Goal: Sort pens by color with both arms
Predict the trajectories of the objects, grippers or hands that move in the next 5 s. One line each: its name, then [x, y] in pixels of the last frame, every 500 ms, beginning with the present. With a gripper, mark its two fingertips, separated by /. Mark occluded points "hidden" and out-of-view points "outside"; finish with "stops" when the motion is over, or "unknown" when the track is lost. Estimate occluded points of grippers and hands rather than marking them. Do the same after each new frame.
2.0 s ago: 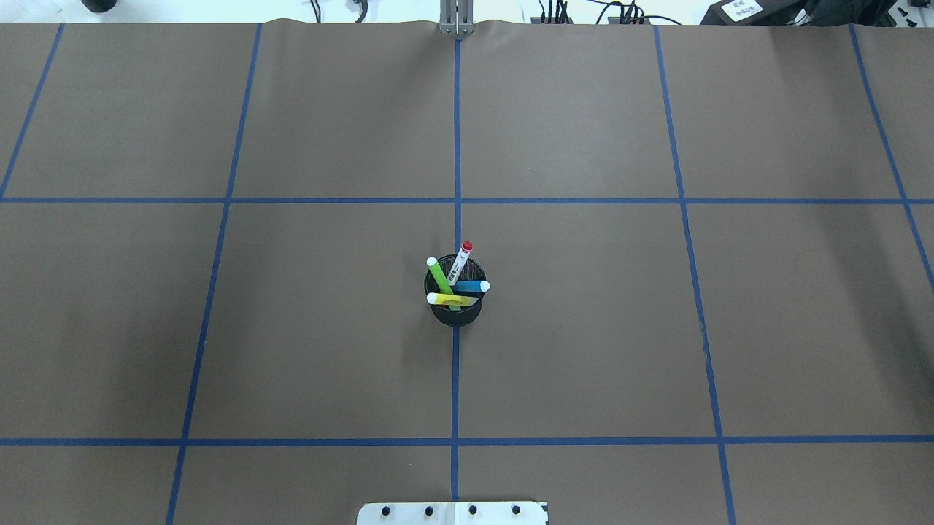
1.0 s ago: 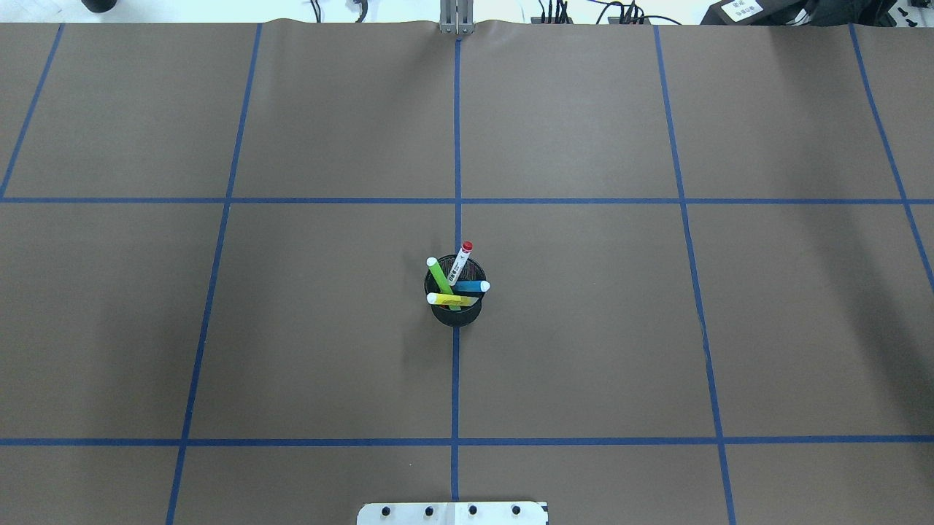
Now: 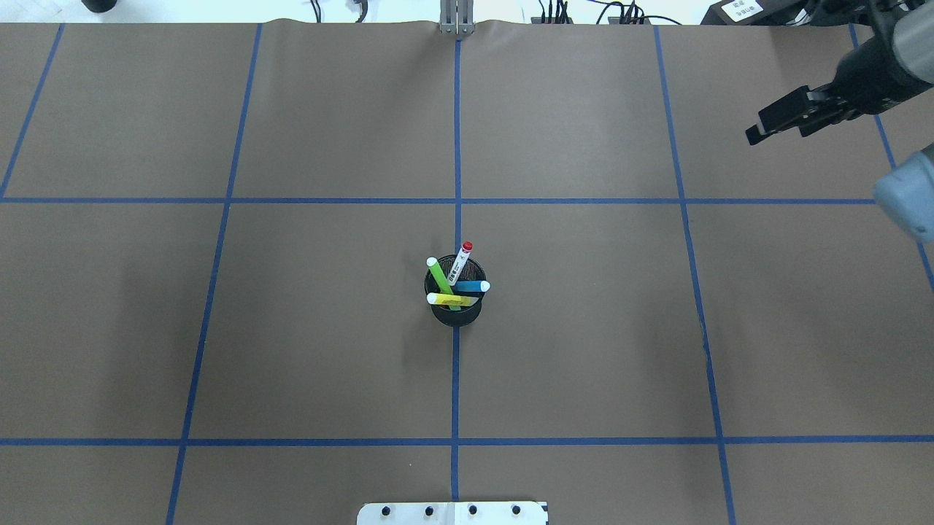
white marker with red cap: [458, 268] [458, 268] [458, 268] [458, 268] [458, 268] [458, 268] [458, 268] [458, 268] [457, 268] [454, 267] [438, 271]
robot's right gripper: [747, 142]/[795, 135] [597, 208]/[652, 212] [528, 264]/[583, 267] [482, 297]/[531, 298] [465, 301]/[505, 301] [462, 291]/[500, 290] [466, 284]/[499, 283] [466, 282]/[498, 281] [467, 283]/[492, 281] [470, 283]/[481, 283] [467, 277]/[478, 277]

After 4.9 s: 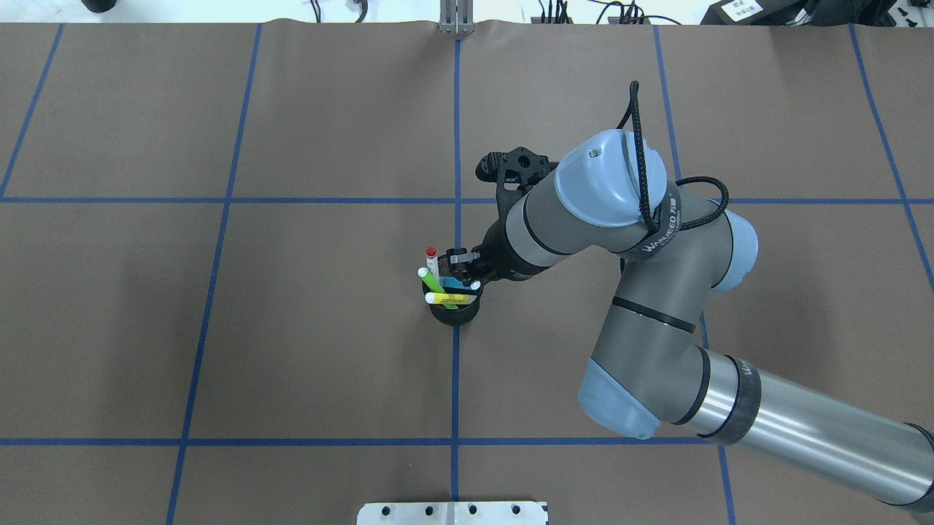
blue pen: [457, 283] [472, 255] [492, 198] hidden hidden hidden hidden [508, 134] stops
white marker with red cap: [436, 273] [444, 266] [458, 270] stops
robot's left gripper: outside outside outside outside outside outside outside outside outside outside/[54, 79] [139, 99]/[199, 99]
robot's right gripper: [466, 280]/[477, 279] [481, 255]/[493, 255] [501, 195]/[513, 197] [510, 144]/[521, 147] [502, 104]/[511, 107] [501, 116]/[510, 119] [510, 126]/[519, 127] [494, 122]/[531, 128] [496, 109]/[547, 118] [541, 104]/[592, 114] [574, 104]/[625, 114]

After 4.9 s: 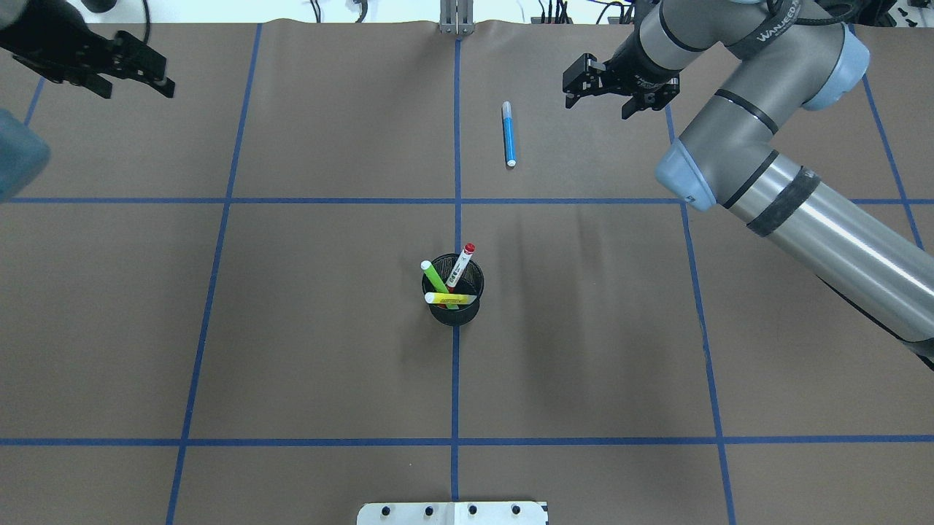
robot's left gripper: [110, 90]/[168, 90] [227, 137]/[293, 133] [339, 170]/[403, 161] [419, 197]/[477, 188] [435, 226]/[489, 219] [449, 241]/[477, 238] [448, 247]/[475, 244] [449, 250]/[473, 247] [454, 251]/[470, 250] [461, 248]/[471, 247] [461, 217]/[473, 215]
robot's right gripper: [567, 104]/[619, 114] [584, 105]/[635, 114] [597, 114]/[648, 122] [618, 112]/[667, 121] [623, 112]/[672, 121] stops

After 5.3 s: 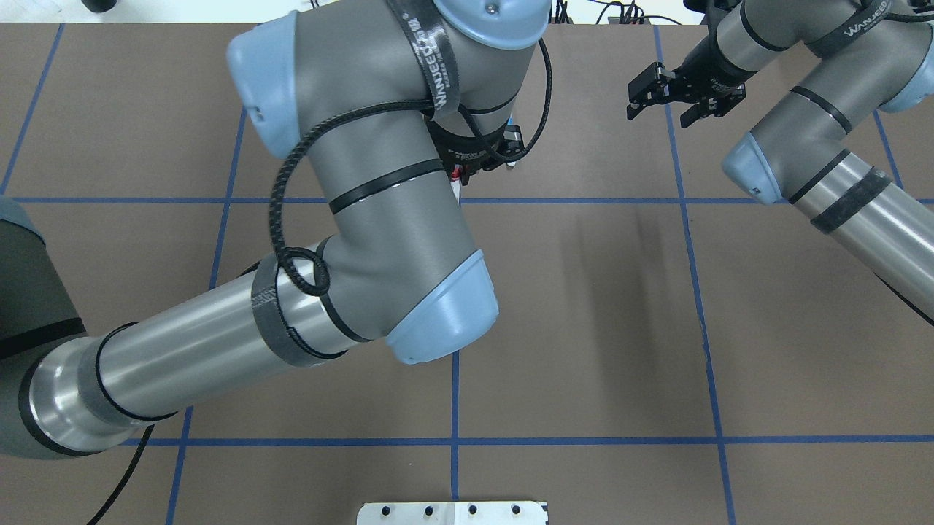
white marker with red cap: [455, 193] [459, 139] [451, 89] hidden hidden [461, 131] stops
robot's left gripper: [448, 179]/[461, 178] [449, 115]/[462, 113] [447, 75]/[458, 73] [447, 64]/[457, 62] [454, 68]/[464, 66] [447, 94]/[494, 85] [434, 108]/[488, 101] [373, 113]/[430, 116] [280, 94]/[339, 110] [250, 94]/[306, 115] [247, 94]/[304, 116]
robot's right gripper: [629, 116]/[679, 124] [629, 116]/[679, 124] [629, 115]/[678, 123] [628, 115]/[677, 123] [628, 116]/[677, 124] [628, 116]/[677, 123] [624, 113]/[674, 121] [611, 114]/[662, 124] [551, 157]/[608, 173] [484, 229]/[542, 241] [461, 271]/[501, 277]

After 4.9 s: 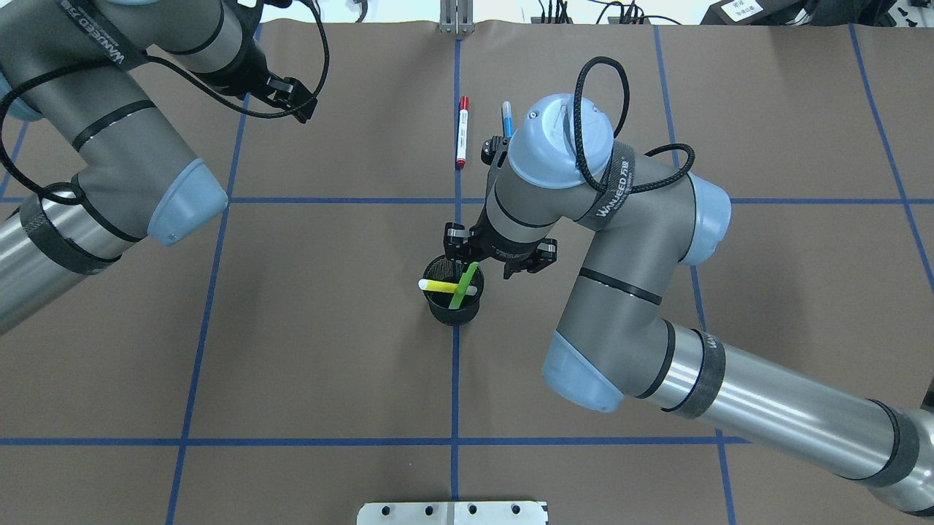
green pen: [464, 283] [464, 283] [464, 283] [464, 283] [464, 283] [463, 283] [461, 283] [462, 251] [470, 191] [470, 141] hidden
robot's left gripper: [248, 94]/[304, 116] [247, 94]/[303, 116] [247, 94]/[303, 116] [248, 95]/[304, 116] [248, 95]/[304, 117] [248, 96]/[304, 118] [248, 96]/[304, 118] [248, 97]/[304, 118] [248, 96]/[304, 118] [224, 87]/[278, 113] [165, 64]/[216, 94]
robot's right gripper: [462, 265]/[508, 272] [462, 270]/[494, 273] [454, 262]/[484, 265] [455, 262]/[481, 264] [459, 259]/[482, 261] [461, 258]/[478, 259] [462, 255]/[473, 256] [465, 220]/[477, 221] [479, 157]/[491, 159] [464, 115]/[476, 117] [432, 70]/[443, 74]

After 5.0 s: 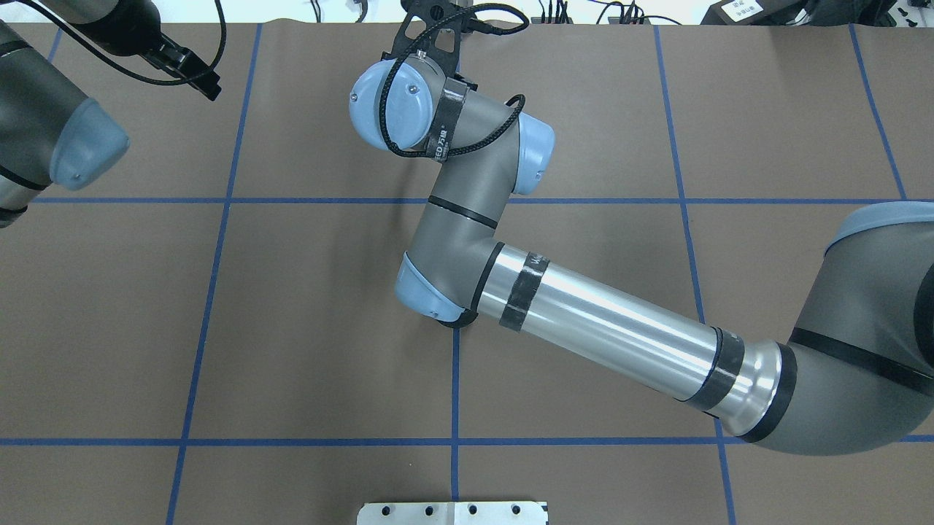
green pen: hidden hidden [409, 157] hidden [388, 156] [388, 156] [388, 156] [388, 156] [388, 156] hidden [388, 156]
robot's left gripper: [164, 64]/[215, 94] [159, 62]/[209, 92] [159, 63]/[209, 93] [159, 63]/[210, 92] [162, 66]/[216, 90] [190, 87]/[248, 98] [257, 138]/[320, 141] [326, 195]/[390, 190] [377, 233]/[436, 220] [398, 257]/[452, 245] [407, 272]/[436, 266]
robot's right gripper: [432, 69]/[443, 73] [430, 72]/[439, 76] [411, 101]/[435, 107] [396, 99]/[431, 108] [401, 83]/[453, 95] [446, 79]/[502, 90] [504, 86]/[561, 94] [554, 101]/[611, 105] [564, 101]/[622, 103] stops

